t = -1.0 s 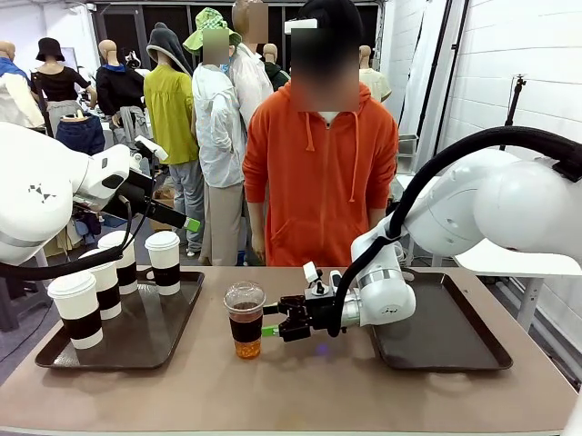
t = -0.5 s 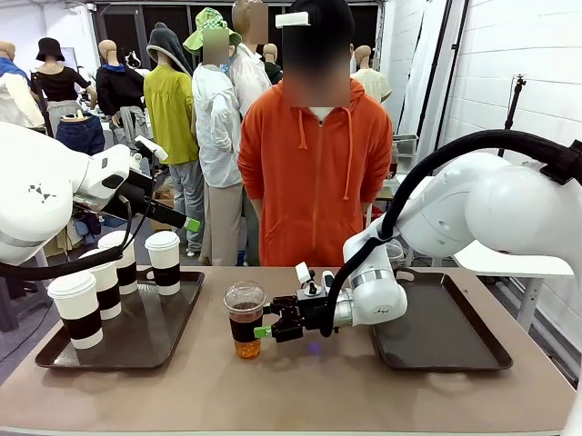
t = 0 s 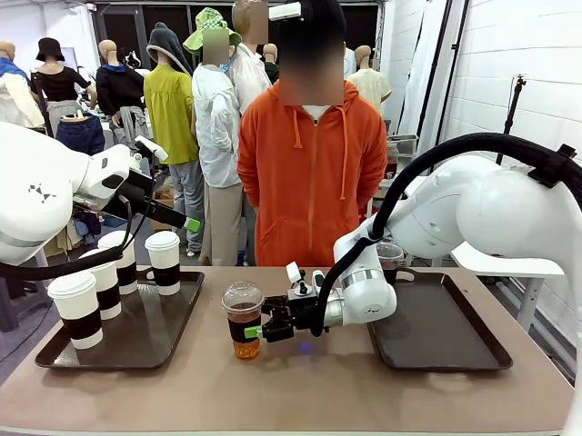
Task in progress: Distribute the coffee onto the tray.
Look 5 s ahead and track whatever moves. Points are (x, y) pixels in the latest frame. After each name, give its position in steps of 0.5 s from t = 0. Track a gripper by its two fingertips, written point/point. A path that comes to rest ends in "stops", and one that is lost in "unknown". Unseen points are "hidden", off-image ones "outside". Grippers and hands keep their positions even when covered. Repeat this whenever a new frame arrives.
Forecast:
clear plastic cup of iced coffee: (244, 320) (242, 321) (240, 321) (261, 311) (298, 295) (336, 280) (349, 280) (362, 280) (377, 282) (391, 284) (395, 293)
robot's right gripper: (244, 313)/(244, 333) (235, 317)/(235, 335) (229, 321)/(230, 337) (227, 323)/(228, 334) (253, 299)/(255, 309) (317, 284)/(321, 294) (343, 283)/(347, 293) (343, 286)/(347, 295) (365, 290)/(368, 299) (379, 285)/(383, 295) (382, 294)/(386, 303)

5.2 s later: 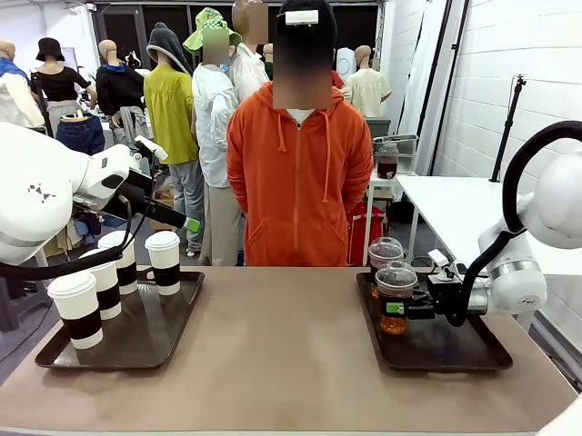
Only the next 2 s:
robot's right gripper: (382, 298)/(386, 308) (383, 300)/(386, 310) (386, 299)/(392, 311) (400, 306)/(406, 318) (419, 307)/(424, 318)

